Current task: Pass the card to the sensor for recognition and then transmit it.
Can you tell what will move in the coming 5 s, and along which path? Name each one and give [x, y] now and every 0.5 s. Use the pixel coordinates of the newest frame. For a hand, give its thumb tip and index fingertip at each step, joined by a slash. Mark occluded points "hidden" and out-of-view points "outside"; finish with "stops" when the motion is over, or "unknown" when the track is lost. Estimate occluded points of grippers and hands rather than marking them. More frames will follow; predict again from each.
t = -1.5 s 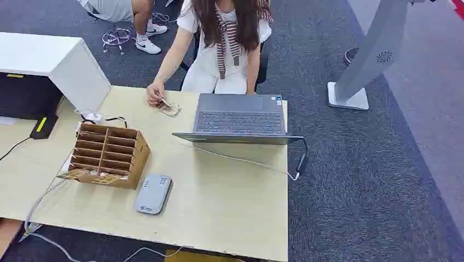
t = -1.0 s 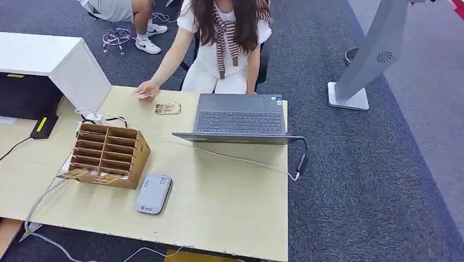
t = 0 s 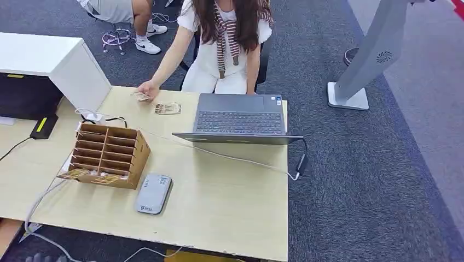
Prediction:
beige printed card: [141, 96] [126, 92] [110, 87] [109, 115] [115, 126] [132, 111] [137, 99] [130, 90] [129, 81] [136, 83] [136, 109]
robot hand: [93, 261]/[62, 257] [61, 238]/[32, 248] [28, 214]/[1, 238] [84, 174]/[49, 165] [119, 142]/[87, 110] [123, 123]/[110, 81] [124, 105]/[119, 60] [128, 96]/[120, 62] [130, 85]/[125, 67] [136, 85]/[132, 76] [135, 112]/[131, 103]
human hand on the left: [141, 93]/[135, 94] [130, 86]/[124, 87] [119, 79]/[112, 80] [116, 104]/[110, 104] [121, 115]/[115, 114] [140, 105]/[133, 103] [146, 94]/[138, 93] [140, 86]/[133, 86] [141, 81]/[134, 80] [148, 92]/[140, 94] [152, 102]/[144, 106]

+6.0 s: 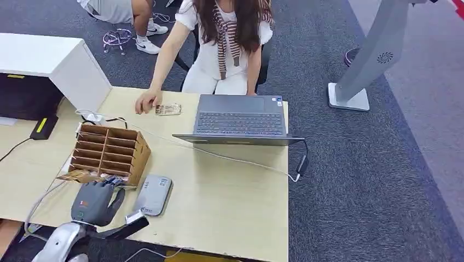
beige printed card: [123, 186] [143, 170] [162, 173] [163, 175] [155, 184] [153, 186] [152, 183] [155, 150] [146, 98] [134, 54] [128, 41]
robot hand: [122, 190]/[120, 182] [143, 173]/[142, 165] [163, 175]/[164, 167] [165, 177]/[167, 169] [157, 187]/[160, 179] [155, 189]/[157, 180] [154, 185]/[157, 177] [156, 153]/[157, 145] [147, 101]/[145, 92] [134, 57]/[133, 46] [129, 44]/[128, 31]
human hand on the left: [154, 106]/[146, 112] [154, 106]/[146, 113] [154, 106]/[146, 113] [154, 106]/[146, 113] [154, 106]/[146, 113] [155, 107]/[147, 114] [155, 107]/[147, 114] [154, 107]/[147, 114] [160, 105]/[149, 116] [142, 64]/[136, 78] [132, 39]/[128, 51]

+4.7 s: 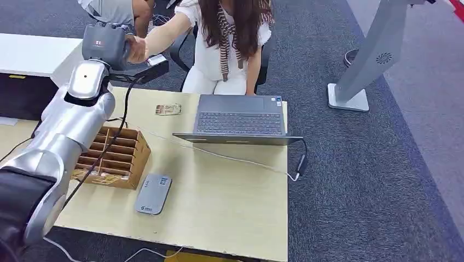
beige printed card: [128, 39] [129, 42] [157, 92] [164, 105] [166, 109] stops
robot hand: [128, 42]/[128, 30] [129, 45]/[128, 33] [138, 71]/[134, 29] [111, 146]/[96, 105] [77, 232]/[47, 201] [68, 234]/[48, 196] [81, 220]/[67, 179] [102, 202]/[92, 162] [108, 196]/[100, 159] [107, 192]/[100, 162] [103, 187]/[100, 172]
human hand on the left: [128, 38]/[126, 52] [134, 39]/[130, 51] [154, 85]/[147, 90] [164, 92]/[157, 95] [173, 89]/[164, 92] [190, 65]/[183, 70] [197, 56]/[191, 62] [165, 83]/[160, 85] [144, 100]/[139, 99] stops

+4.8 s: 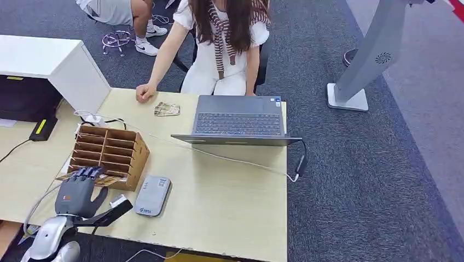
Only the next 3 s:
golden brown card: [107, 179] [107, 181] [108, 182] [122, 191] [117, 140] [112, 90] [108, 49]
robot hand: [105, 189]/[101, 169] [101, 183]/[99, 176] [102, 184]/[100, 177] [114, 197]/[115, 188] [111, 147]/[110, 136] [108, 97]/[106, 84] [106, 56]/[102, 42]
human hand on the left: [145, 100]/[140, 100] [146, 100]/[141, 100] [146, 100]/[141, 100] [146, 100]/[141, 100] [132, 80]/[128, 83] [118, 61]/[116, 66] [107, 46]/[106, 53]
bystander's hand: outside [105, 14]/[102, 18] [92, 36]/[88, 41] [111, 30]/[107, 35] [112, 32]/[108, 36] stops

